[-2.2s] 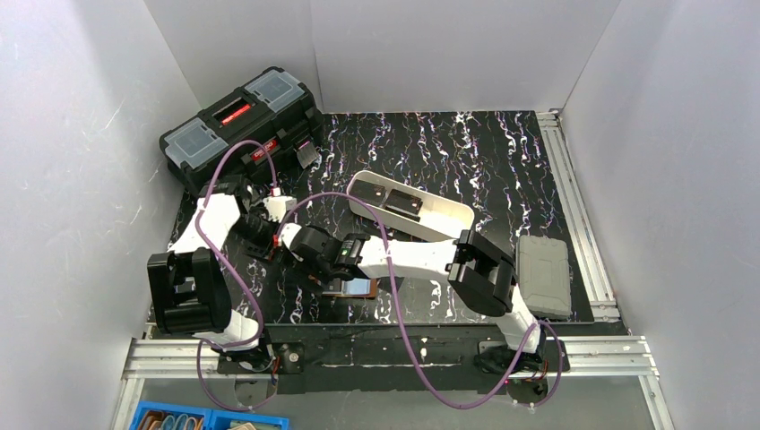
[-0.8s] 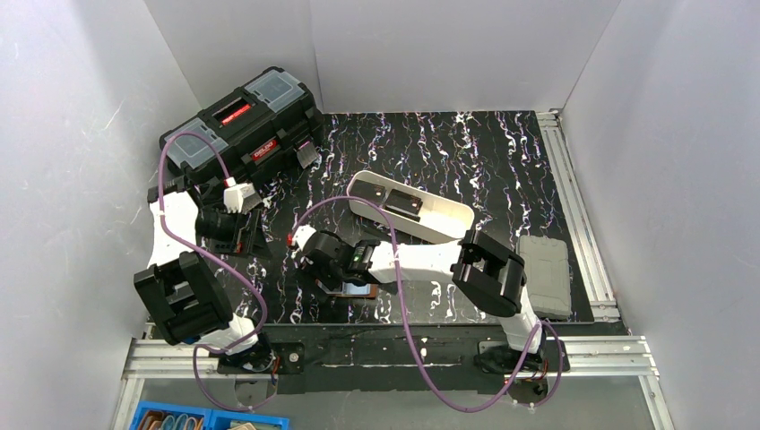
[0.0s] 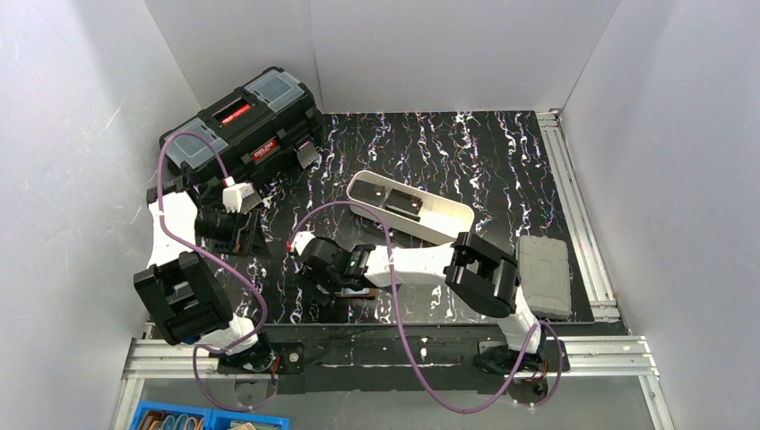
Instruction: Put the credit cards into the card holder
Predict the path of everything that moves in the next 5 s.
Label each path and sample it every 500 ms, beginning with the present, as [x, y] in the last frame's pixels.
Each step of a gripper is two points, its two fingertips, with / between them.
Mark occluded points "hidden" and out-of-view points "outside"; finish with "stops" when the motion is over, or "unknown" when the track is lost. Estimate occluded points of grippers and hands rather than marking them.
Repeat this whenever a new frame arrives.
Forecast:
robot's left gripper: [248, 255]/[270, 258] [248, 255]/[270, 258] [249, 256]/[271, 260] [252, 257]/[272, 261] [261, 257]/[277, 265] [293, 263]/[301, 287] [309, 264]/[317, 290] [314, 259]/[322, 280] [317, 268]/[319, 271] [322, 256]/[322, 256] [325, 254]/[325, 254]
robot's right gripper: [317, 294]/[336, 269] [324, 288]/[341, 266] [322, 277]/[343, 254] [320, 271]/[336, 253] [324, 274]/[340, 256] [335, 266]/[352, 250] [347, 267]/[356, 260] [347, 267]/[355, 261] [348, 267]/[356, 262] [354, 268]/[365, 261] [348, 258]/[360, 248]

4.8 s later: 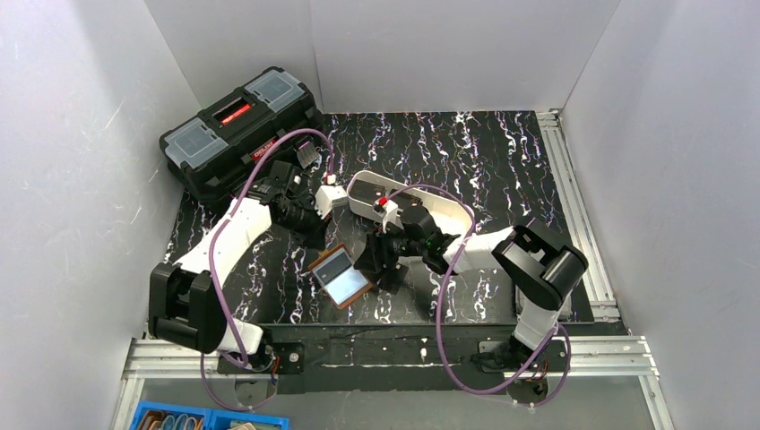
brown card holder with clear sleeves: [341, 276] [341, 277] [342, 279] [342, 280] [342, 280] [342, 281] [337, 290] [334, 300] stops
black credit card: [332, 265] [332, 268] [332, 271] [334, 265] [336, 252] [338, 247] hidden hidden hidden hidden hidden
robot's left gripper: [325, 247]/[325, 247] [324, 259]/[324, 259] [325, 257]/[325, 257] [328, 257]/[328, 257] [329, 257]/[329, 257] [328, 261]/[328, 261] [316, 271]/[316, 271] [302, 277]/[303, 278] [289, 262]/[306, 283] [261, 232]/[282, 257] [323, 155]/[337, 184]
robot's right gripper: [354, 265]/[366, 256] [345, 254]/[358, 244] [339, 263]/[352, 252] [339, 262]/[352, 250] [338, 261]/[352, 250] [340, 266]/[354, 255] [339, 270]/[354, 256] [327, 272]/[341, 256] [338, 265]/[355, 249] [374, 201]/[401, 194] [402, 197]/[430, 202]

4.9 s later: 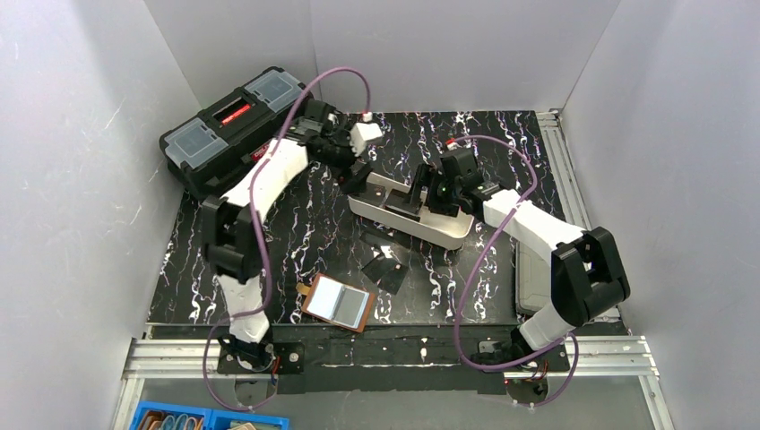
robot's left gripper: [356, 162]/[365, 189] [392, 162]/[396, 192] [397, 161]/[397, 192] [401, 162]/[401, 193] [396, 162]/[402, 192] [381, 161]/[387, 189] [369, 155]/[377, 183] [362, 147]/[371, 176] stops
robot's right gripper: [404, 201]/[430, 209] [409, 202]/[431, 215] [411, 198]/[431, 214] [409, 192]/[425, 208] [416, 196]/[431, 212] [416, 198]/[429, 212] [413, 195]/[428, 207] [376, 177]/[392, 186] [356, 187]/[370, 192] [356, 185]/[366, 190] [355, 182]/[364, 187]

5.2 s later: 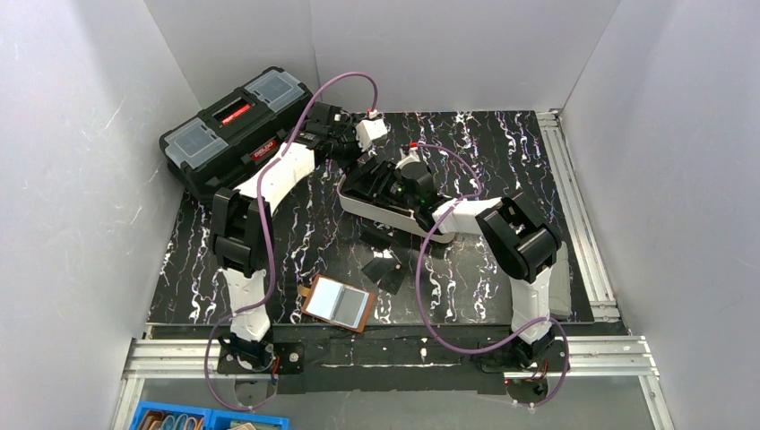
black credit card: [359, 188] [359, 188] [359, 185] [366, 180] [376, 186] [369, 193] [359, 200] [357, 200] [358, 197] [359, 190] [355, 186]
black credit card: hidden hidden hidden hidden hidden hidden [356, 205] [356, 207] [358, 208] [358, 218] [360, 221]
robot's left gripper: [359, 145]/[370, 173] [357, 141]/[368, 169] [349, 141]/[362, 168] [304, 123]/[325, 153] [313, 164]/[332, 189] [327, 180]/[337, 202] [333, 189]/[336, 200] [338, 195]/[339, 199] [340, 196]/[340, 196] [343, 191]/[343, 191] [344, 187]/[344, 187]
robot's right gripper: [355, 182]/[364, 187] [353, 179]/[363, 185] [356, 179]/[356, 179] [374, 174]/[374, 174] [390, 187]/[390, 187] [380, 203]/[380, 203] [376, 204]/[376, 204] [369, 200]/[369, 200] [369, 203]/[369, 203] [371, 206]/[371, 206] [371, 215]/[371, 215]

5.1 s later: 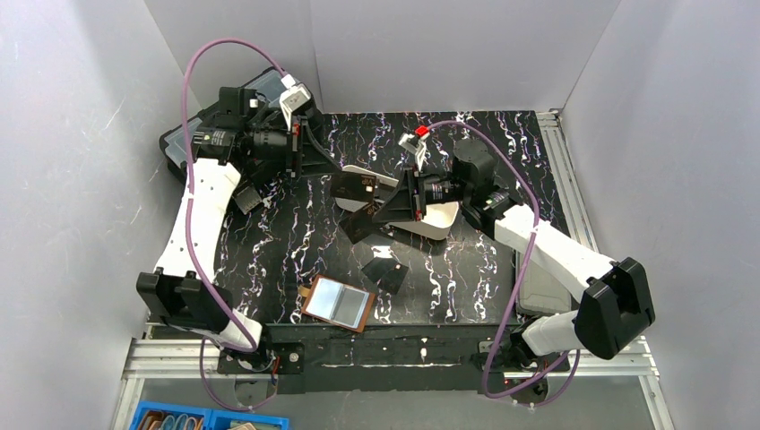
black credit card: [354, 185] [344, 179] [335, 186] [332, 199] [333, 204] [333, 218] [333, 229] [332, 235] [335, 235] [350, 237] [355, 274]
black credit card: [361, 222] [373, 221] [385, 197] [379, 188] [370, 190] [370, 190] [370, 190] hidden hidden hidden [370, 190]
robot's left gripper: [341, 168]/[341, 168] [331, 159]/[331, 159] [322, 177]/[322, 177] [322, 184]/[322, 184] [322, 188]/[322, 188] [324, 200]/[324, 200] [324, 215]/[324, 215] [325, 220]/[325, 220] [324, 215]/[325, 222] [315, 210]/[322, 236] [289, 257]/[294, 282]
robot's right gripper: [372, 219]/[372, 219] [382, 207]/[382, 207] [397, 186]/[397, 186] [387, 180]/[393, 184] [392, 160]/[416, 170] [366, 192]/[376, 177] [341, 224]/[342, 201] [331, 238]/[330, 220] [327, 237]/[327, 237] [349, 241]/[349, 241] [349, 285]/[349, 285]

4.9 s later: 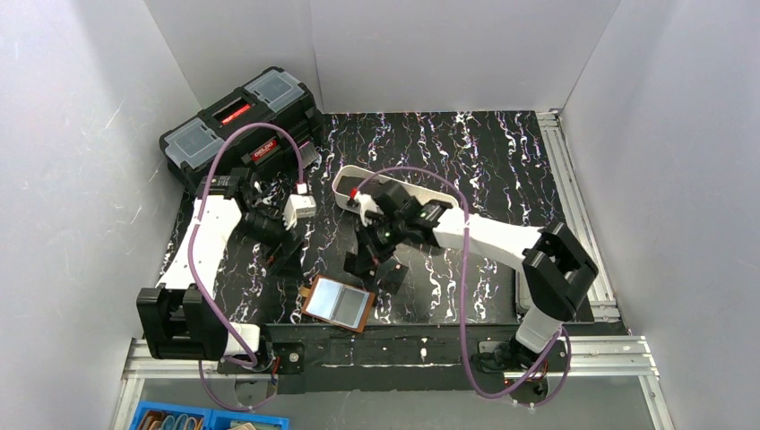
brown card holder with clear sleeves: [338, 303] [338, 303] [338, 303] [337, 293] [336, 284] stops
black credit card: [359, 266] [344, 295] [342, 321] [352, 314] [362, 305] [359, 295] [349, 275] stops
robot's left gripper: [298, 253]/[303, 278] [286, 271]/[290, 298] [283, 263]/[288, 291] [283, 259]/[290, 287] [284, 261]/[291, 289] [287, 266]/[294, 293] [297, 257]/[299, 287] [305, 267]/[305, 297] [304, 272]/[304, 295] stops
robot's right gripper: [355, 271]/[355, 271] [339, 299]/[339, 299] [341, 328]/[341, 328] [356, 326]/[356, 326] [361, 295]/[361, 295] [353, 288]/[353, 288] [342, 277]/[342, 277] stops

